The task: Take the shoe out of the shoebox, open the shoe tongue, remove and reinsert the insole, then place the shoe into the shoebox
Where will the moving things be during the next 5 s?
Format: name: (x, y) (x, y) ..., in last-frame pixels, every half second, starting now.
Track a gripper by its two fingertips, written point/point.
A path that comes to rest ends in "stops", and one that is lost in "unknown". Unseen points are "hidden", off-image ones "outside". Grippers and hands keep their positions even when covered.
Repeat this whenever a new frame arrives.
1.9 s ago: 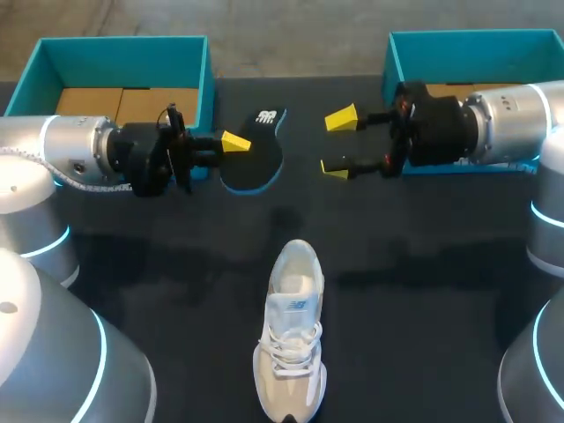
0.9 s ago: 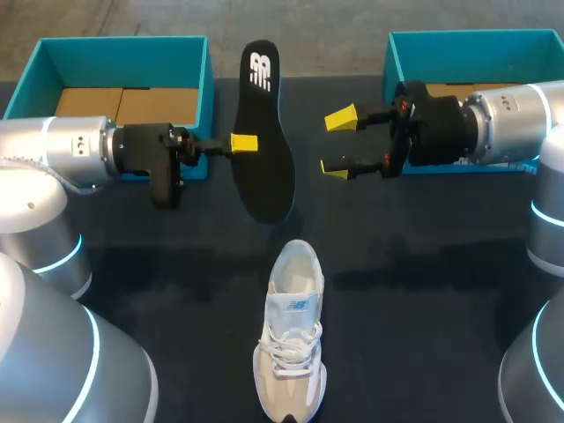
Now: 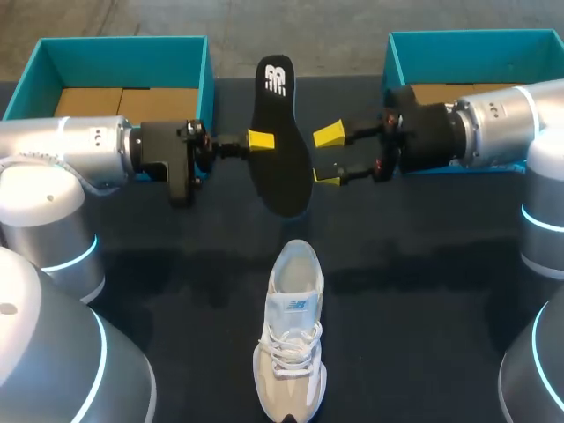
black insole: (280, 141) (280, 140) (279, 141) (278, 142) (281, 143) (283, 145) (285, 145) (285, 146) (285, 146) (286, 148) (288, 152)
robot's left gripper: (273, 142)/(273, 144) (273, 141)/(273, 143) (272, 140)/(272, 142) (270, 140)/(270, 141) (274, 142)/(273, 143) (276, 142)/(276, 144) (278, 144)/(278, 145) (277, 144)/(277, 145) (277, 144)/(277, 146) (279, 142)/(277, 152) (258, 145)/(249, 177)
robot's right gripper: (314, 143)/(314, 174) (304, 143)/(305, 173) (286, 151)/(292, 176) (283, 148)/(288, 167) (286, 160)/(288, 171) (287, 163)/(289, 171) (287, 161)/(289, 169) (288, 164)/(289, 168) (287, 166)/(288, 168) (287, 165)/(288, 166) (293, 172)/(294, 173)

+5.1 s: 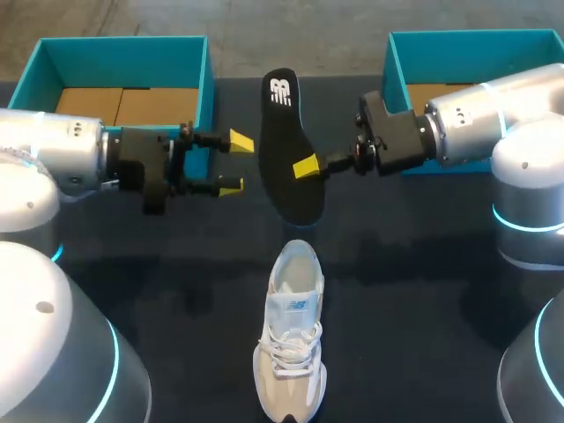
black insole: (289, 152) (290, 153) (297, 158) (304, 164) (311, 168) (308, 170) (306, 181) (306, 189) (306, 197) (303, 200) (299, 202)
robot's left gripper: (251, 148)/(241, 183) (231, 153)/(217, 189) (231, 162)/(214, 205) (237, 178)/(212, 222) (242, 177)/(215, 219) (242, 180)/(214, 223) (244, 203)/(217, 244) (250, 215)/(223, 255) (252, 218)/(225, 257) (255, 227)/(232, 265) (258, 239)/(237, 277)
robot's right gripper: (294, 174)/(295, 175) (295, 174)/(295, 174) (302, 182)/(302, 182) (315, 192)/(315, 192) (317, 196)/(317, 196) (314, 201)/(314, 201) (310, 214)/(310, 213) (305, 228)/(305, 228) (305, 230)/(305, 229) (301, 234)/(301, 233) (298, 235)/(298, 234)

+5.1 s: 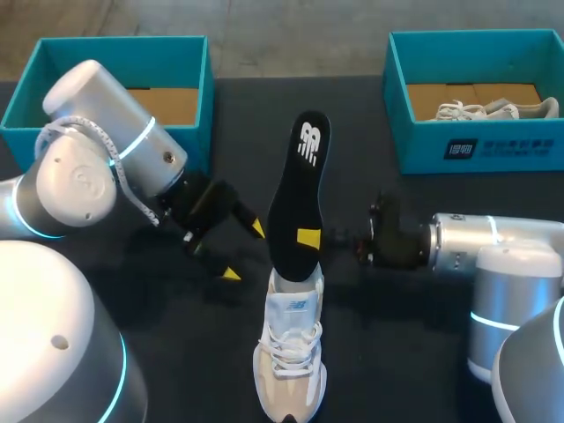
black insole: (298, 202) (296, 203) (297, 203) (298, 207) (299, 212) (298, 220) (300, 226) (299, 236) (298, 245) (296, 251) (293, 255)
robot's right gripper: (297, 236)/(297, 235) (295, 237)/(295, 236) (296, 237)/(296, 236) (299, 245)/(300, 244) (297, 245)/(298, 244) (298, 252)/(298, 251) (301, 258)/(302, 257) (299, 266)/(299, 266) (298, 275)/(298, 274) (296, 288)/(297, 287) (294, 293)/(295, 292)

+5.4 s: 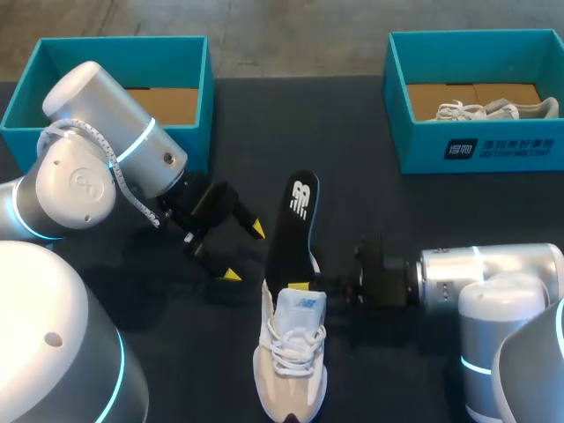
black insole: (292, 258) (292, 258) (293, 258) (292, 257) (290, 257) (290, 269) (291, 280) (291, 278) (291, 279) (291, 286) (292, 292)
robot's right gripper: (289, 292)/(292, 287) (285, 279)/(288, 274) (284, 271)/(288, 264) (282, 266)/(285, 260) (279, 263)/(280, 262) (286, 273)/(286, 273) (284, 288)/(284, 288) (281, 283)/(284, 279) (279, 276)/(282, 270) (281, 266)/(282, 265) (284, 285)/(285, 284)

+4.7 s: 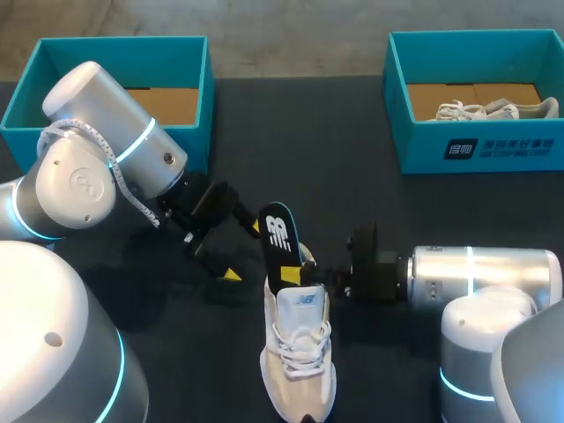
black insole: (291, 289) (292, 294) (293, 298) (293, 299) (295, 307) (295, 310) (296, 310) (296, 312) (296, 317) (296, 324) (297, 325)
robot's right gripper: (282, 275)/(282, 274) (286, 288)/(286, 287) (281, 283)/(287, 276) (287, 270)/(287, 269) (287, 279)/(288, 279) (289, 283)/(290, 282) (286, 273)/(291, 269) (290, 266)/(291, 265) (291, 273)/(291, 273) (290, 287)/(291, 287) (285, 278)/(292, 272)

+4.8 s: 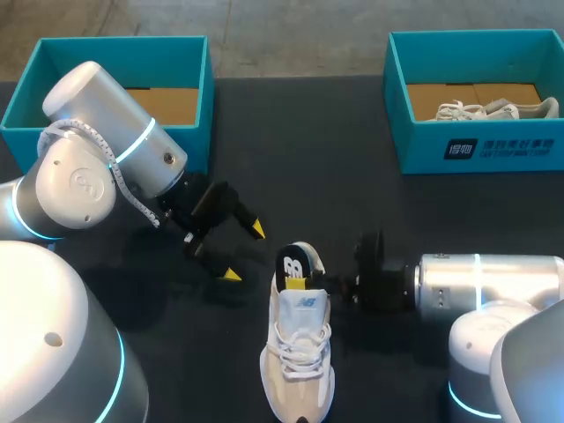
robot's right gripper: (287, 285)/(291, 281) (287, 269)/(291, 265) (288, 272)/(289, 271) (289, 285)/(289, 285) (283, 276)/(294, 265) (289, 272)/(299, 262) (291, 272)/(305, 261) (300, 273)/(321, 259) (319, 274)/(340, 263) (325, 260)/(325, 259) (318, 253)/(318, 253)

